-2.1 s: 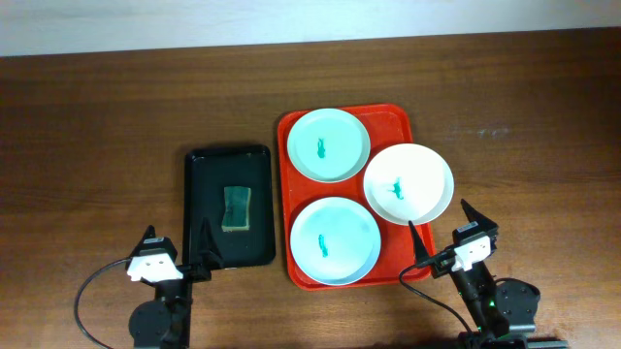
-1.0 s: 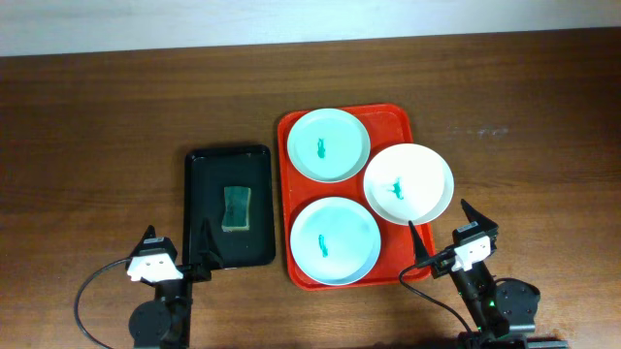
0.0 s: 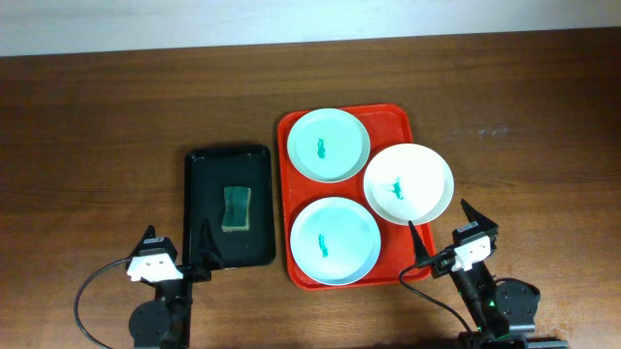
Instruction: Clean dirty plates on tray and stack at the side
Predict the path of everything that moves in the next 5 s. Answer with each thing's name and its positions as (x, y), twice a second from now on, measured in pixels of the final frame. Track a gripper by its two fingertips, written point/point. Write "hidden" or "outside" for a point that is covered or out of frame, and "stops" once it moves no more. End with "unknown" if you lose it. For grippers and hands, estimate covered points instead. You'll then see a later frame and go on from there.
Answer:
green and yellow sponge: (237, 208) (237, 208) (237, 208) (237, 208) (237, 208) (238, 208) (239, 213) (235, 225) (234, 227) (234, 224) (233, 219)
robot's left gripper: (153, 227)/(203, 219) (167, 212)/(219, 217) (163, 192)/(219, 199) (193, 186)/(239, 183) (238, 224)/(254, 224) (245, 222)/(249, 222) (230, 213)/(246, 211) (217, 209)/(250, 204) (231, 215)/(243, 213) (217, 200)/(251, 197) (233, 228)/(234, 228)
robot's right gripper: (412, 222)/(460, 202) (394, 237)/(436, 207) (403, 252)/(445, 217) (392, 216)/(426, 202) (396, 231)/(413, 228) (403, 229)/(430, 224) (405, 240)/(426, 238) (405, 240)/(426, 238) (405, 240)/(426, 238) (405, 240)/(426, 238) (406, 249)/(424, 249)

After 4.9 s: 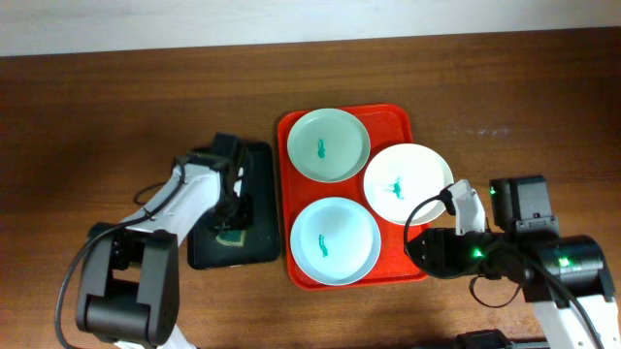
green and yellow sponge: (233, 224) (232, 205) (233, 194) (243, 193) (254, 193) (296, 213) (332, 233) (320, 228) (349, 224) (314, 223) (271, 197)
light blue plate: (335, 240) (335, 240) (335, 240) (337, 238) (339, 236) (341, 233) (341, 229) (341, 227) stops
white plate: (408, 184) (408, 184) (408, 184) (409, 183) (409, 182) (411, 180) (413, 178) (414, 177) (417, 174) stops
robot's left gripper: (228, 227)/(243, 226) (233, 208)/(233, 208) (236, 193)/(236, 193) (239, 193)/(239, 193) (251, 191)/(251, 191) (320, 222)/(320, 222) (340, 236)/(340, 236) (314, 224)/(314, 224) (360, 226)/(360, 226) (316, 227)/(316, 227) (253, 181)/(253, 181)
robot's right gripper: (406, 249)/(427, 247) (429, 241)/(445, 244) (400, 235)/(414, 237) (377, 236)/(388, 235) (382, 233)/(383, 233) stops

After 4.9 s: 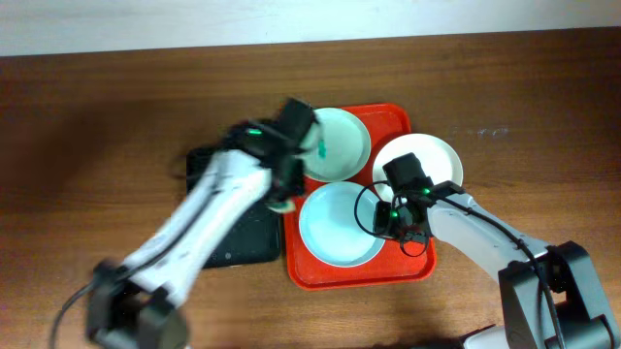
green and yellow sponge: (282, 194) (223, 209) (230, 210) (229, 209) (229, 209) hidden hidden hidden hidden hidden hidden
light blue plate: (343, 224) (343, 224) (343, 224) (327, 216) (286, 195) (224, 192) (231, 177) (239, 162) (239, 162) (239, 162) (241, 150)
robot's left gripper: (284, 192)/(284, 192) (220, 207)/(220, 207) (203, 206)/(234, 196) (88, 241)/(128, 199) stops
robot's right gripper: (385, 231)/(386, 231) (385, 230)/(386, 230) (385, 230)/(385, 230) (384, 229)/(384, 229) (362, 191)/(362, 191) (271, 177)/(272, 177) (271, 162)/(271, 161) (275, 153)/(275, 153) (274, 154)/(274, 154) (274, 154)/(274, 154) (279, 146)/(280, 146)

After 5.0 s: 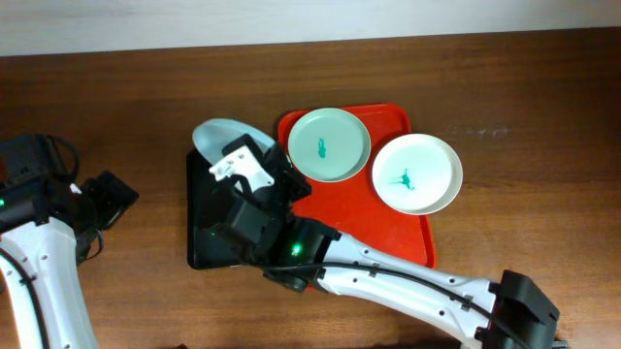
light blue plate: (241, 150) (248, 151) (342, 139) (487, 150) (524, 202) (493, 204) stops
white plate: (417, 174) (417, 174) (417, 174) (417, 174) (417, 174) (417, 174) (417, 174) (411, 181) (375, 206) (350, 224) (350, 224)
robot's left gripper: (90, 243)/(128, 199) (90, 243)/(128, 199) (90, 243)/(128, 199) (90, 243)/(128, 199) (90, 242)/(128, 199) (90, 242)/(128, 199) (90, 242)/(128, 199) (90, 242)/(128, 199) (90, 243)/(128, 199) (90, 242)/(128, 199) (102, 238)/(138, 194)
robot's right gripper: (279, 146)/(280, 146) (286, 147)/(287, 147) (309, 168)/(309, 168) (528, 183)/(528, 183) (554, 234)/(555, 234) (513, 206)/(534, 225) (436, 157)/(464, 159) (454, 176)/(456, 176) (432, 209)/(432, 209) (394, 226)/(408, 230) (400, 201)/(417, 201)

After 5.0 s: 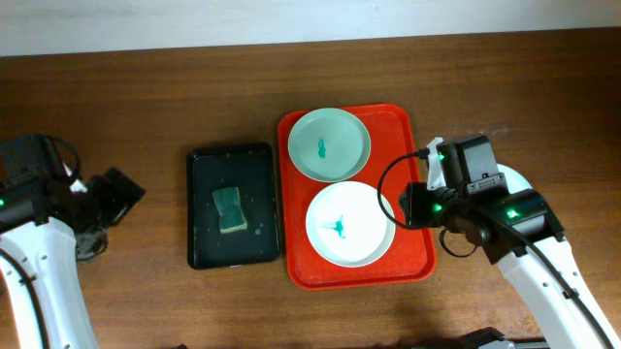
green and yellow sponge: (229, 209) (229, 209) (229, 214) (229, 219) (230, 219) (231, 216) (232, 216) (232, 207) (233, 198) (269, 192) (327, 211)
robot's left gripper: (102, 238)/(138, 194) (185, 208)/(224, 195) (226, 222)/(240, 220) (219, 209)/(242, 206) (227, 210)/(227, 210) (221, 217)/(241, 215) (233, 218)/(233, 218) (232, 212)/(232, 212) (234, 191)/(234, 191) (257, 191)/(257, 191) (344, 207)/(344, 207)
robot's right gripper: (400, 201)/(417, 201) (398, 208)/(415, 208) (398, 209)/(415, 209) (398, 210)/(415, 209) (398, 210)/(415, 210) (398, 210)/(416, 210) (398, 210)/(416, 210) (396, 212)/(416, 212) (397, 213)/(417, 216) (389, 214)/(405, 216) (393, 225)/(395, 225)

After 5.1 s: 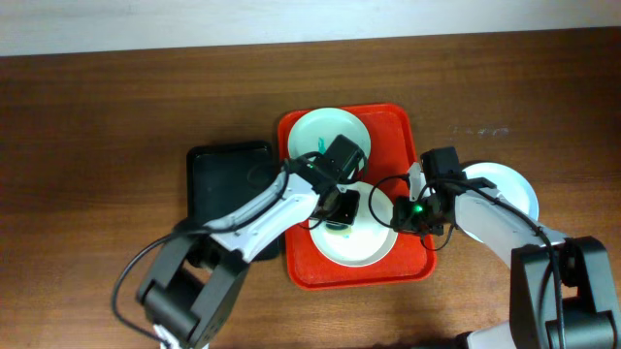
green and yellow sponge: (339, 216) (344, 222) (350, 228) (352, 222) (345, 216) (322, 208) (278, 204) (243, 199) (243, 198) hidden hidden
white plate: (353, 224) (352, 225) (350, 226) (352, 222) (353, 221) (352, 222) (352, 222) (350, 219) (341, 204) (258, 190) (244, 185)
robot's left gripper: (344, 213)/(344, 213) (353, 217)/(353, 217) (353, 230)/(353, 230) (328, 210)/(328, 210) (350, 223)/(350, 223) (324, 201)/(324, 201) (249, 190)/(249, 190) (210, 198)/(250, 192) (119, 211)/(171, 184) (112, 213)/(165, 186) (112, 214)/(165, 186)
robot's right gripper: (393, 224)/(395, 224) (394, 224)/(395, 224) (392, 225)/(392, 225) (392, 225)/(392, 225) (393, 224)/(393, 224) (393, 225)/(393, 225) (393, 225)/(393, 225) (393, 221)/(395, 221) (387, 212)/(387, 212) (304, 182)/(304, 182) (285, 166)/(285, 166)

